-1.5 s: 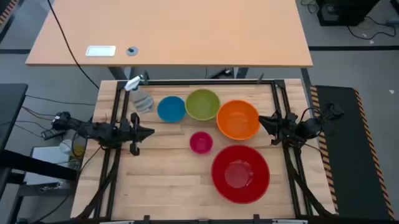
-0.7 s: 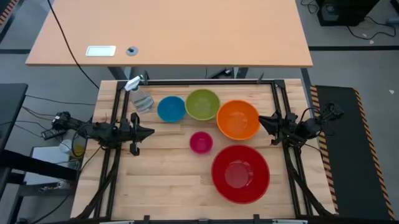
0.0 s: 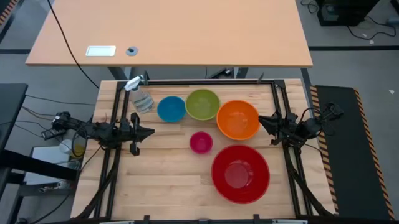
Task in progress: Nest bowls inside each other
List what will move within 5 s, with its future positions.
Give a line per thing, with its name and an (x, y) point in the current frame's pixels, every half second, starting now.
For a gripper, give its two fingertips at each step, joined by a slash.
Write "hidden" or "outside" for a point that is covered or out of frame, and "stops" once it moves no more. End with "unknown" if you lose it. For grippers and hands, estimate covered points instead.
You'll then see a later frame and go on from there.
orange bowl: (238, 119) (238, 119) (238, 119) (238, 119) (238, 119) (238, 119) (238, 119) (239, 115) (239, 124) (241, 150) (242, 172)
robot's left gripper: (154, 131)/(154, 132) (154, 131)/(154, 132) (153, 129)/(153, 130) (150, 127)/(150, 128) (162, 134)/(162, 135) (172, 128)/(173, 132) stops
robot's right gripper: (259, 119)/(259, 117) (259, 119)/(259, 117) (259, 119)/(259, 117) (267, 106)/(268, 104) (263, 109)/(264, 107) (258, 115)/(261, 112) (253, 112)/(257, 107) (252, 112)/(253, 111) (248, 95)/(248, 95) (242, 130)/(242, 129) (240, 149)/(240, 149)

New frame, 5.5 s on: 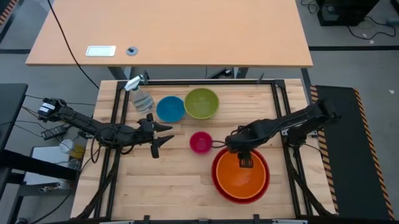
green bowl: (201, 103) (201, 103) (202, 105) (202, 106) (209, 108) (218, 124) (230, 149) (242, 174) stops
blue bowl: (170, 109) (170, 109) (170, 109) (170, 109) (170, 109) (170, 109) (170, 109) (170, 109) (170, 109) (170, 109) (188, 114)
robot's left gripper: (173, 128)/(174, 135) (173, 124)/(174, 131) (172, 125)/(174, 132) (172, 125)/(174, 132) (173, 125)/(174, 132) (172, 125)/(174, 132) (173, 124)/(174, 131) (172, 125)/(175, 131) (171, 122)/(174, 130) (169, 120)/(170, 125) (189, 125)/(189, 125)
robot's right gripper: (240, 156)/(240, 148) (219, 126)/(224, 116) (217, 106)/(223, 101) (214, 104)/(217, 102) (219, 97)/(219, 97) (224, 119)/(224, 119) (237, 150)/(237, 149) (237, 160)/(236, 154) (241, 154)/(240, 141) (240, 153)/(239, 141) (243, 145)/(244, 133)

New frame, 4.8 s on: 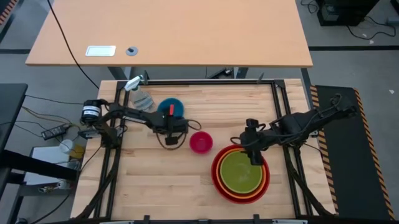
blue bowl: (170, 111) (216, 119) (234, 149) (242, 168) (241, 172) stops
small pink bowl: (201, 142) (201, 142) (201, 142) (201, 142) (201, 142) (201, 138) (201, 135) (201, 131) (218, 144) (238, 163) (242, 170)
robot's left gripper: (173, 124)/(173, 124) (217, 136)/(217, 136) (240, 174)/(240, 174) (240, 178)/(238, 184) (219, 168)/(216, 176) (200, 153)/(199, 160) (201, 148)/(200, 154) (200, 142)/(200, 146) (218, 143)/(218, 143) (232, 167)/(232, 167) (234, 179)/(234, 179)
robot's right gripper: (241, 152)/(240, 140) (248, 133)/(250, 122) (254, 122)/(259, 112) (253, 124)/(258, 114) (253, 125)/(258, 115) (252, 125)/(256, 115) stops

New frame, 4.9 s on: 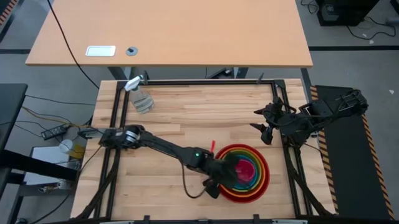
robot's left gripper: (235, 180)/(235, 180) (237, 175)/(233, 181) (220, 157)/(217, 166) (203, 142)/(202, 148) (207, 137)/(206, 144) (196, 140)/(195, 146) (175, 131)/(174, 137) (161, 132)/(160, 138) (158, 133)/(157, 139) stops
robot's right gripper: (250, 124)/(254, 113) (250, 124)/(254, 114) (251, 124)/(256, 113) (256, 136)/(256, 126) (259, 140)/(257, 131) (261, 138)/(259, 130) (260, 148)/(256, 139) (255, 140)/(253, 132) (253, 134)/(252, 127) (254, 129)/(253, 123) (254, 129)/(253, 123)

